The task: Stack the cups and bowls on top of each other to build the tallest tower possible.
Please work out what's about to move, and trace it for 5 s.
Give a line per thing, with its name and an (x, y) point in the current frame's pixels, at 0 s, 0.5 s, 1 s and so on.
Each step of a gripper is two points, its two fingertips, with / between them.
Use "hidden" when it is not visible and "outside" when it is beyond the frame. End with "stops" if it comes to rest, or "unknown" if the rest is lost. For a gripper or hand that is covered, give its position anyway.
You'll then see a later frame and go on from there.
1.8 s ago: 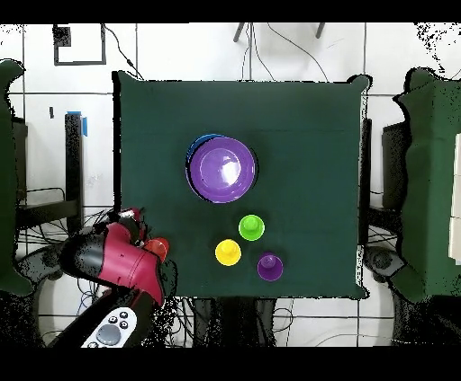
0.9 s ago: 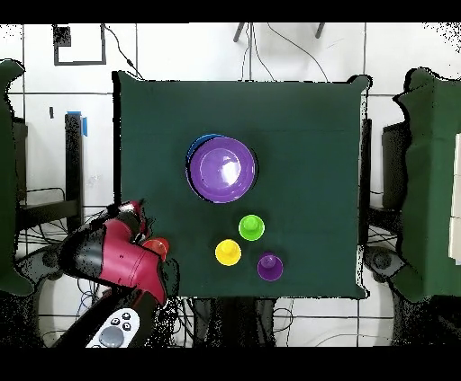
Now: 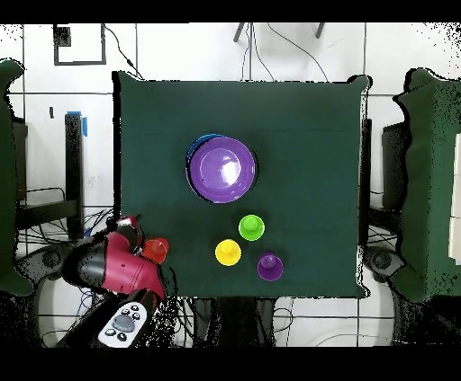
gripper: (142, 217)/(147, 230) (145, 230)/(150, 242) (133, 237)/(139, 250) (127, 244)/(133, 257) (127, 244)/(133, 257) (139, 237)/(144, 250) (154, 227)/(159, 240) (156, 225)/(161, 238) (158, 228)/(163, 241) (155, 229)/(161, 241) (147, 232)/(153, 245)

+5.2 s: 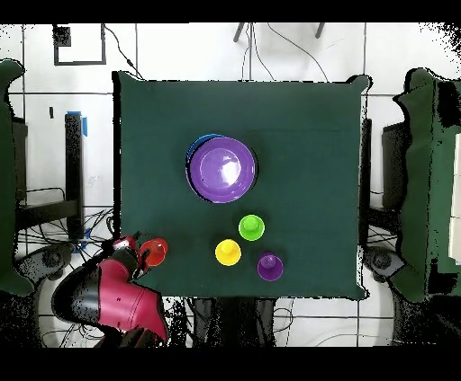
gripper: (143, 235)/(149, 247) (141, 236)/(148, 248) (148, 237)/(154, 249) (155, 240)/(161, 252) (156, 243)/(162, 255) (151, 243)/(157, 255) (147, 238)/(153, 251) (148, 233)/(154, 245) (151, 232)/(157, 244) (153, 233)/(159, 245) (156, 235)/(162, 247)

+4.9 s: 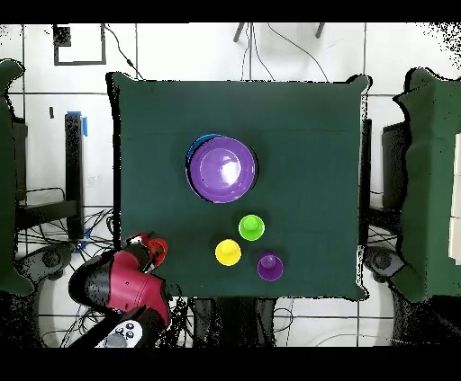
red plastic cup: (153, 252) (154, 252) (155, 253) (155, 253) (156, 252) (157, 252) (144, 259) (122, 261) (112, 256) (117, 250) (155, 237)
gripper: (156, 235)/(162, 247) (157, 232)/(163, 244) (155, 232)/(161, 244) (153, 235)/(156, 242) (153, 239)/(153, 239) (153, 240)/(153, 240) (142, 247)/(142, 247) (118, 248)/(118, 248) (105, 241)/(105, 241) (117, 230)/(117, 230) (164, 214)/(164, 214)

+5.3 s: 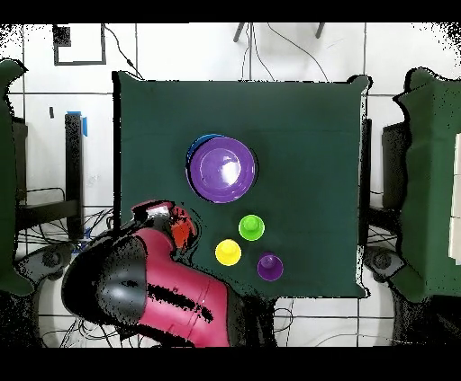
red plastic cup: (177, 229) (183, 227) (191, 224) (199, 220) (205, 216) (212, 211) (218, 207) (218, 203) (217, 199) (219, 195) (223, 193)
gripper: (178, 211)/(178, 211) (181, 209)/(181, 209) (190, 205)/(190, 205) (200, 203)/(200, 203) (205, 200)/(205, 200) (210, 198)/(210, 198) (217, 190)/(217, 190) (213, 188)/(213, 188) (213, 184)/(213, 184) (214, 179)/(214, 179) (219, 178)/(219, 178)

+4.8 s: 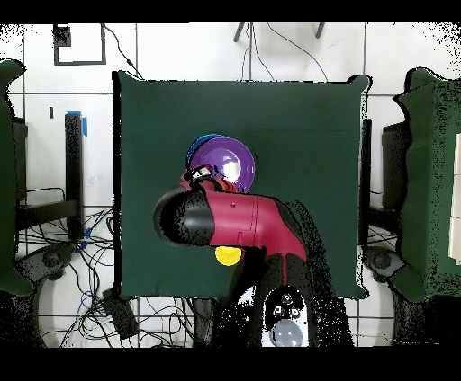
red plastic cup: (222, 193) (225, 193) (225, 191) (224, 190) (223, 189) (219, 186) (217, 180) (219, 174) (220, 172) stops
gripper: (217, 178)/(217, 178) (220, 178)/(220, 178) (220, 177)/(220, 177) (220, 176)/(220, 176) (219, 176)/(219, 176) (216, 174)/(216, 174) (214, 167)/(214, 167) (215, 161)/(215, 161) (215, 159)/(215, 159) stops

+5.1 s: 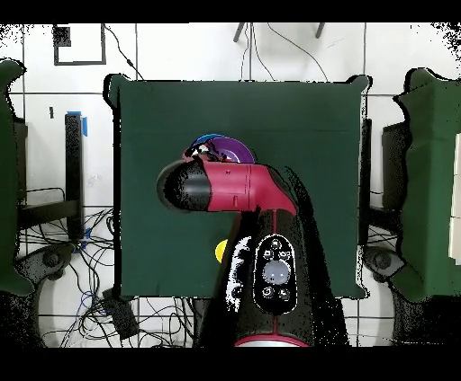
gripper: (217, 158)/(217, 158) (218, 158)/(218, 158) (217, 156)/(220, 160) (214, 151)/(223, 164) (213, 151)/(223, 164) (212, 152)/(222, 164) (212, 148)/(222, 161) (212, 141)/(222, 155) (212, 138)/(222, 152) (208, 144)/(218, 159) (204, 149)/(215, 165)

